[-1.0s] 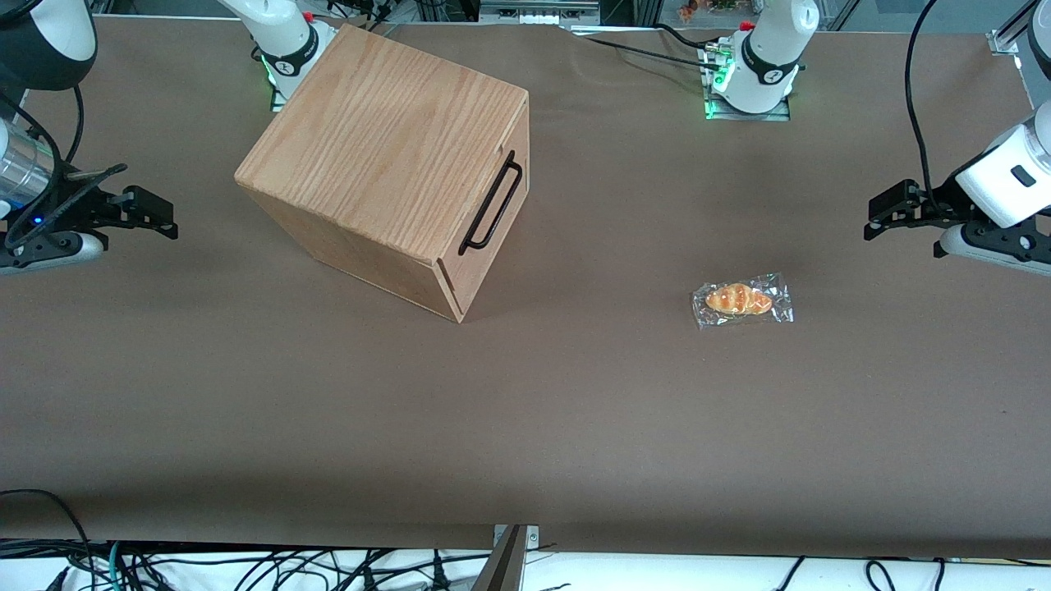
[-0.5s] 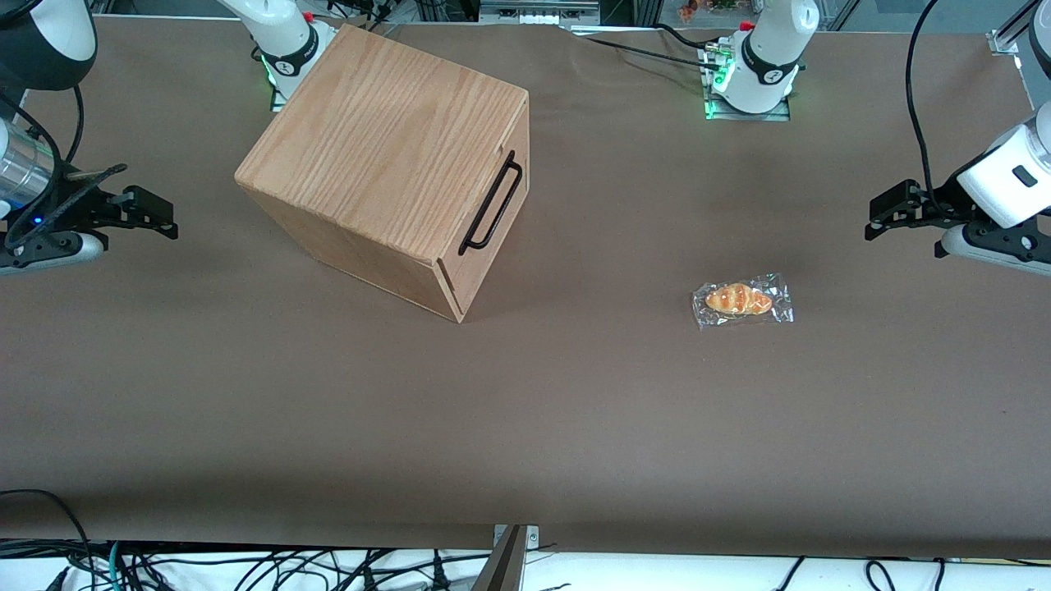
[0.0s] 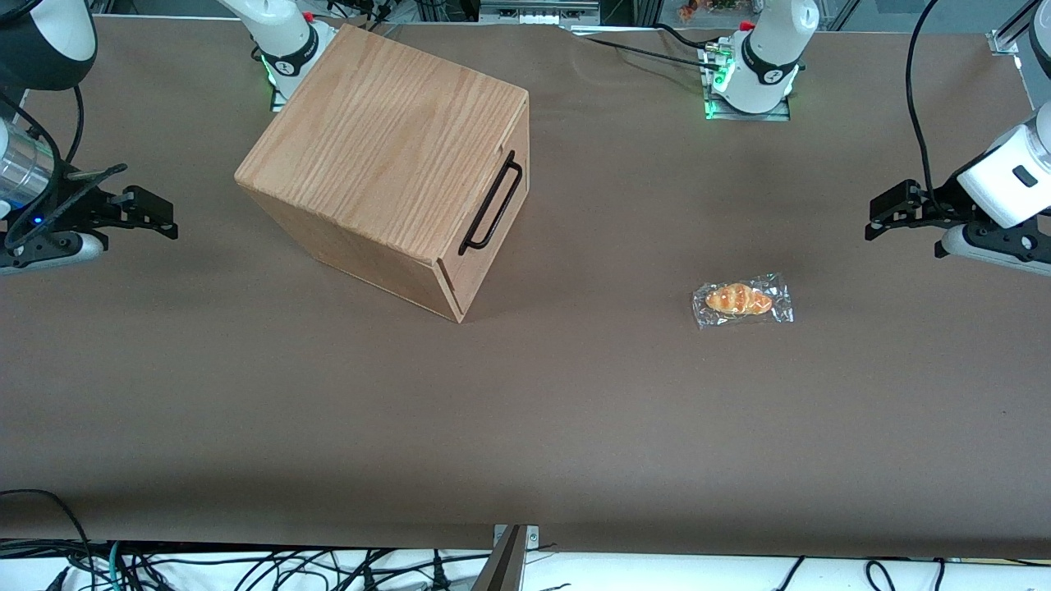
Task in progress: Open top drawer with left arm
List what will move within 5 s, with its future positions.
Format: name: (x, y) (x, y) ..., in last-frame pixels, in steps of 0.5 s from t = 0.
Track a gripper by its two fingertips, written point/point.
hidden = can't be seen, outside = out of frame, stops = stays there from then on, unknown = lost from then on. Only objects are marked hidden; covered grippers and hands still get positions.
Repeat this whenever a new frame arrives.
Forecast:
wooden top drawer with black handle: (411, 167) (411, 167) (411, 167) (411, 167) (411, 167) (411, 167) (411, 167) (418, 171) (427, 175) (460, 189) (475, 196)
gripper: (870, 234)/(935, 249) (870, 234)/(935, 249) (869, 233)/(934, 248) (786, 228)/(839, 245) (635, 209)/(679, 234) (518, 204)/(563, 226) (495, 206)/(540, 226) (491, 208)/(536, 225) (503, 224)/(549, 241) (536, 256)/(583, 270) (549, 266)/(597, 280)

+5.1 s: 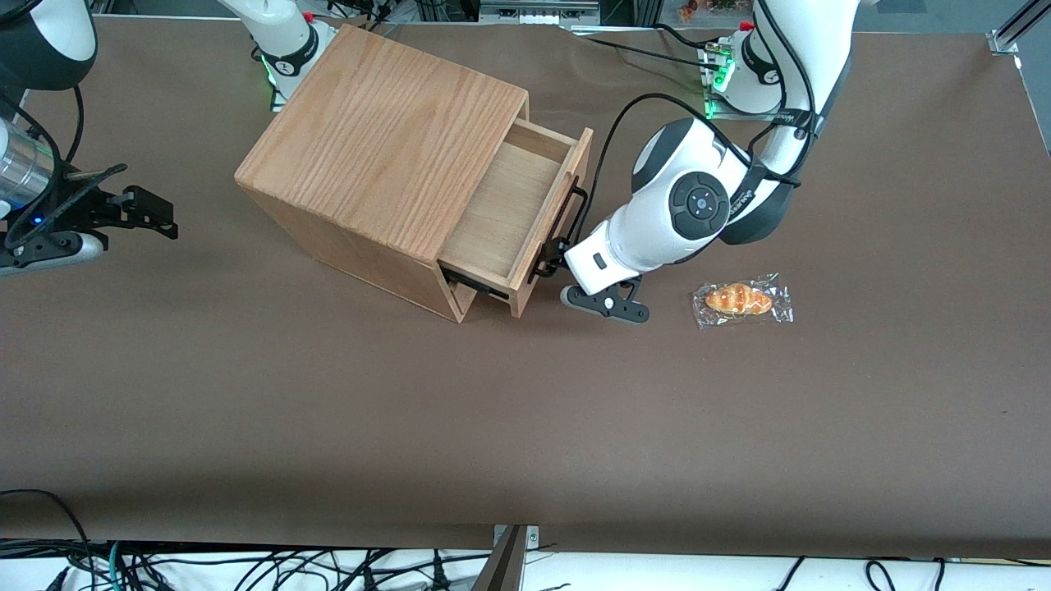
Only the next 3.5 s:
gripper: (550, 266)/(597, 280) (562, 274)/(609, 288) (566, 272)/(614, 286) (609, 272)/(659, 284) (750, 301)/(801, 300) (845, 298)/(902, 302) (895, 206)/(963, 218) (877, 200)/(943, 212)

